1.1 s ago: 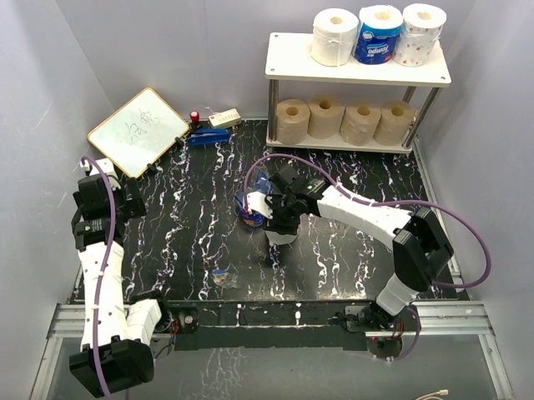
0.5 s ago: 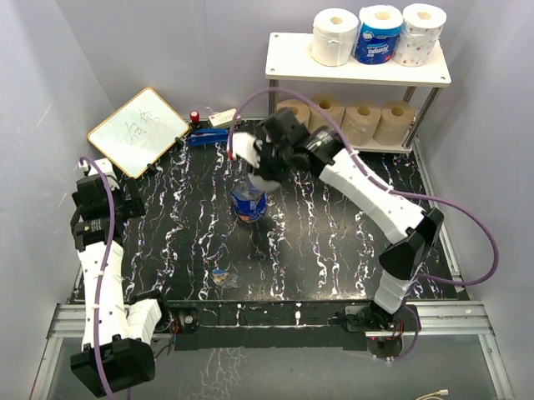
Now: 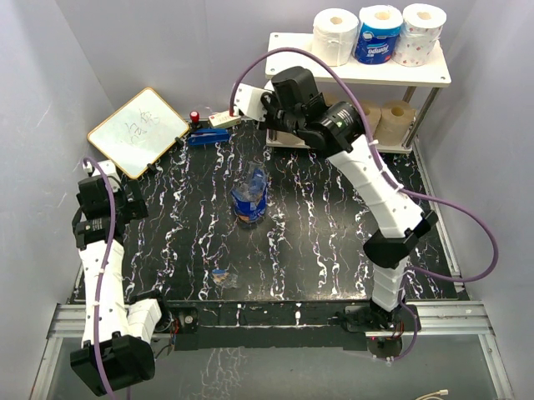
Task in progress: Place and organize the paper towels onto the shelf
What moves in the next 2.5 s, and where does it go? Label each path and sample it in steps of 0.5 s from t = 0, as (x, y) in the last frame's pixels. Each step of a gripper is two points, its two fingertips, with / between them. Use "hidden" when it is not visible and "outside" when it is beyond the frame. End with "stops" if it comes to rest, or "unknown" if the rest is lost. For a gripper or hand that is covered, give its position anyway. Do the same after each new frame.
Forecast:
plain white paper roll: (282, 102) (302, 45) (299, 41) (295, 48) stops
robot's right gripper: (278, 113)/(280, 105) (290, 68)/(294, 60) (287, 57)/(292, 50) (288, 62)/(292, 56) (286, 59)/(296, 47) (278, 51)/(307, 21)

